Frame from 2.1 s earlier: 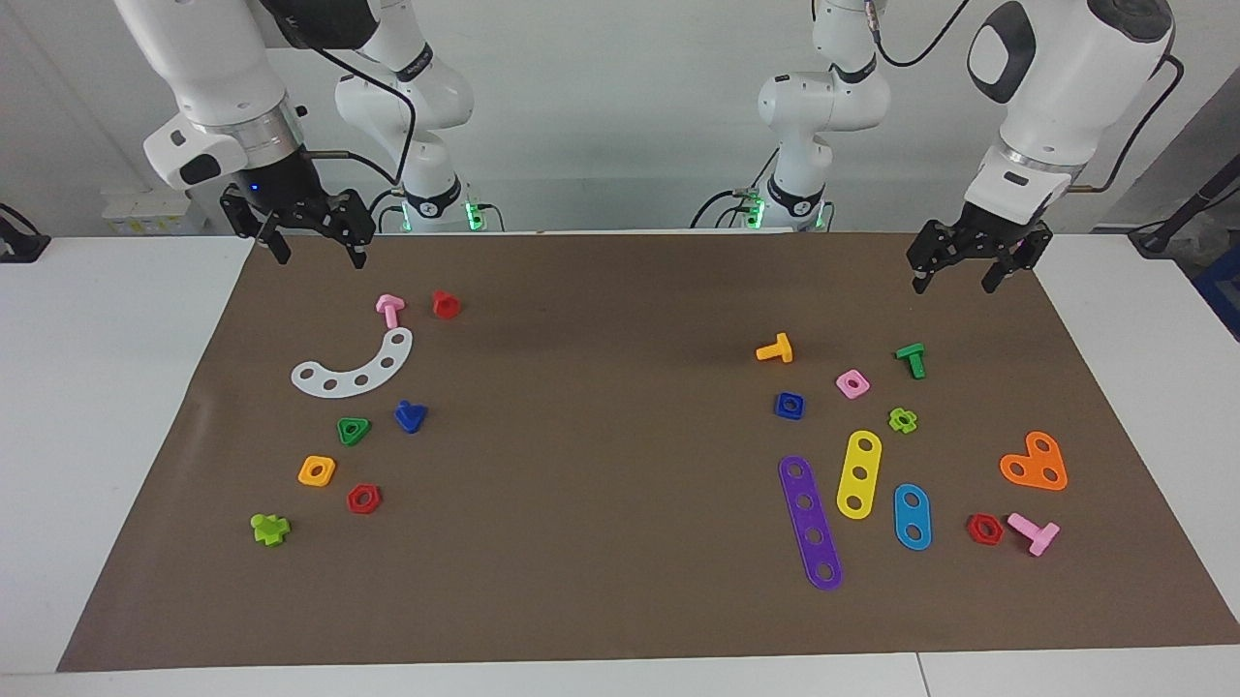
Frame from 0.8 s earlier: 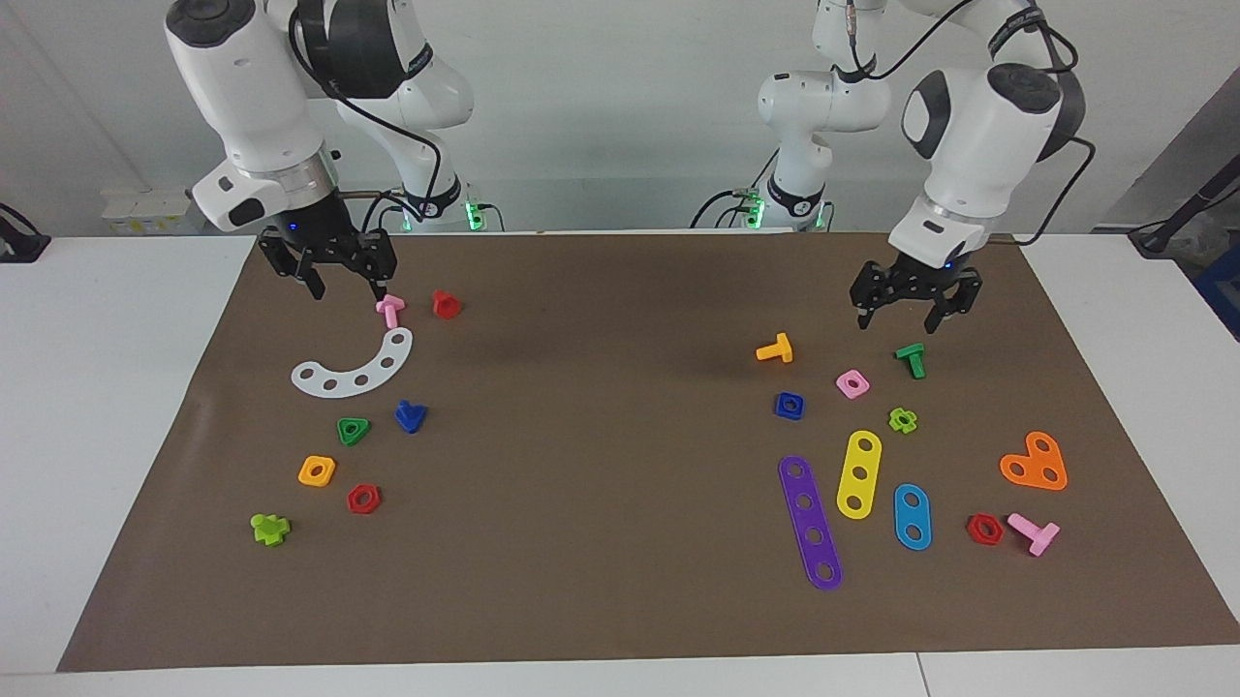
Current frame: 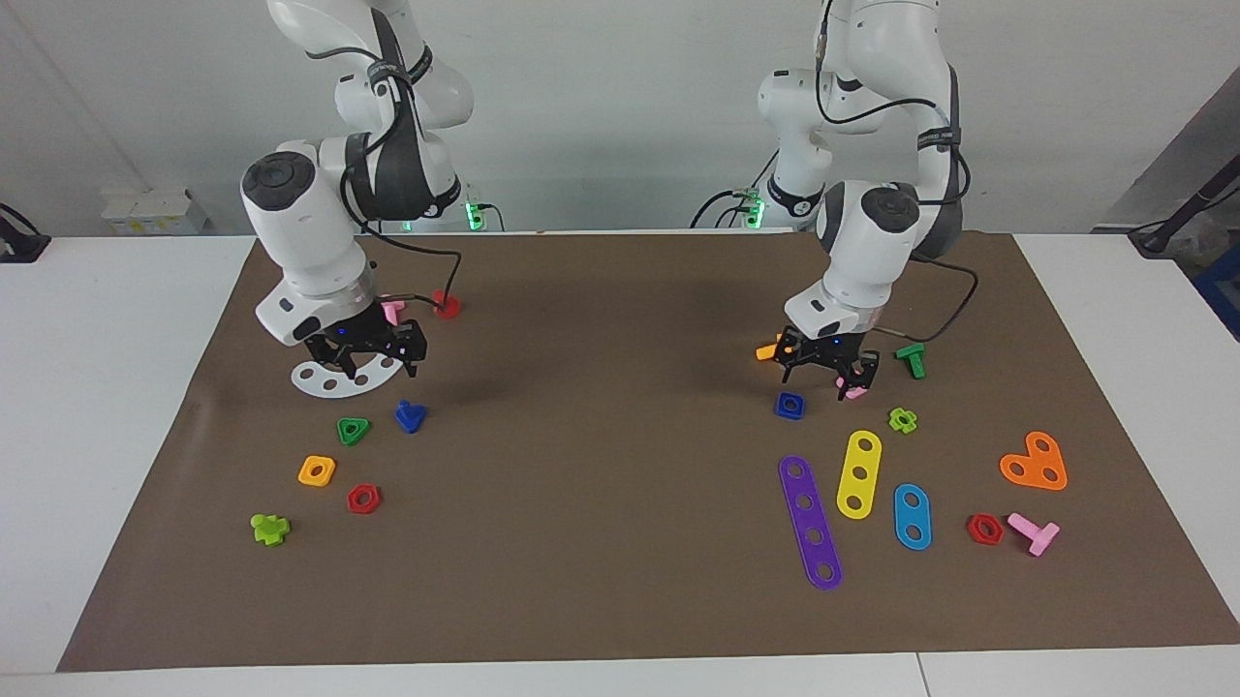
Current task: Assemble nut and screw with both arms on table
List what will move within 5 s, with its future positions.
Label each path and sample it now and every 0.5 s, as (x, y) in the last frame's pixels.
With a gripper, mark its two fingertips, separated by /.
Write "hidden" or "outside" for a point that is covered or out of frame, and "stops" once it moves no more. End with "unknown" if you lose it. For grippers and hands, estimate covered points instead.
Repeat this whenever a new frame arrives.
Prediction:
blue screw: (411, 416) (411, 416) (411, 416) (411, 416) (416, 415) (456, 409) (528, 399) (599, 389) stops
blue square nut: (789, 405) (789, 405) (789, 405) (783, 401) (790, 400) (802, 398) (790, 396) (779, 393) (733, 386) (650, 370) (620, 368)
robot's left gripper: (790, 381)/(842, 396) (773, 397)/(821, 413) (774, 403)/(801, 413) (772, 402)/(797, 403) (775, 405)/(799, 397) (789, 403)/(814, 394) (782, 401)/(806, 393) (753, 398)/(776, 389) (714, 393)/(737, 383) (638, 377)/(661, 368) (597, 373)/(620, 366)
robot's right gripper: (354, 375)/(410, 373) (370, 403)/(422, 397) (376, 411)/(424, 406) (384, 411)/(421, 406) (399, 408)/(409, 407) (472, 395)/(481, 394) (570, 385)/(579, 386) (587, 381)/(605, 383) (501, 353)/(557, 362) (339, 309)/(401, 316) (270, 270)/(340, 274)

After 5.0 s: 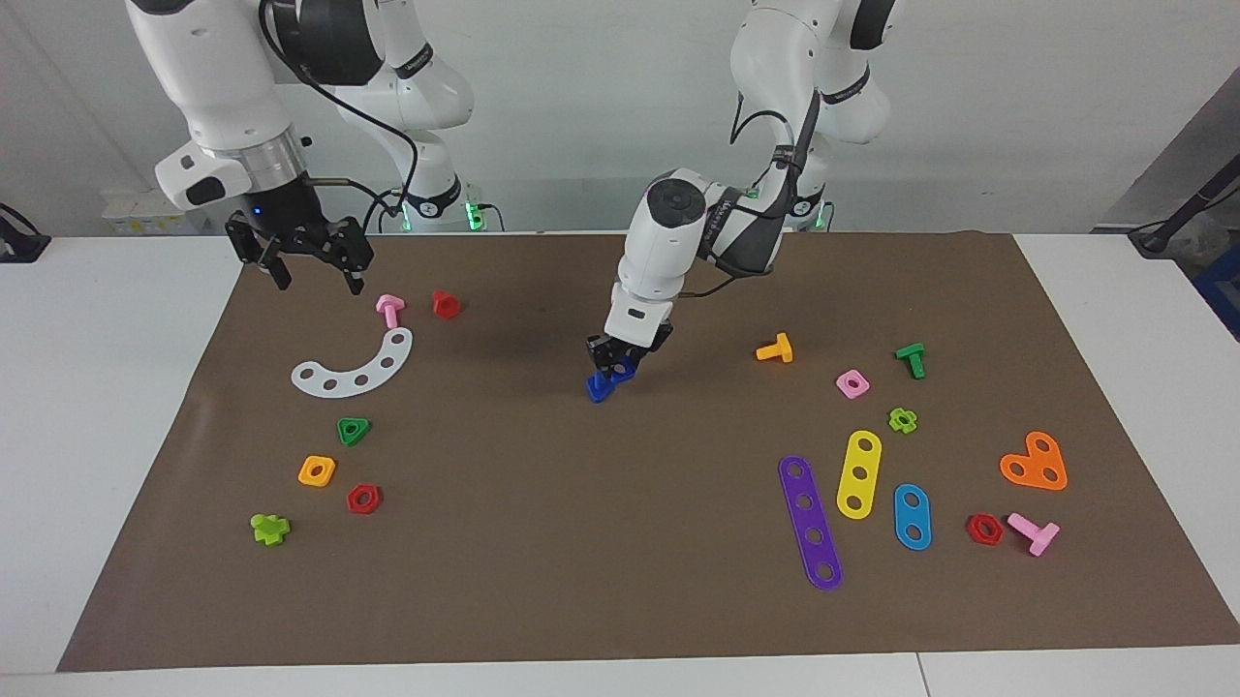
robot's left gripper: (596, 373)/(620, 365) (585, 373)/(608, 366) (585, 382)/(608, 375) (585, 389)/(608, 381) (587, 382)/(620, 370) (703, 341)/(735, 327) (854, 262)/(893, 260) (921, 265)/(984, 259) (938, 265)/(1000, 261) stops

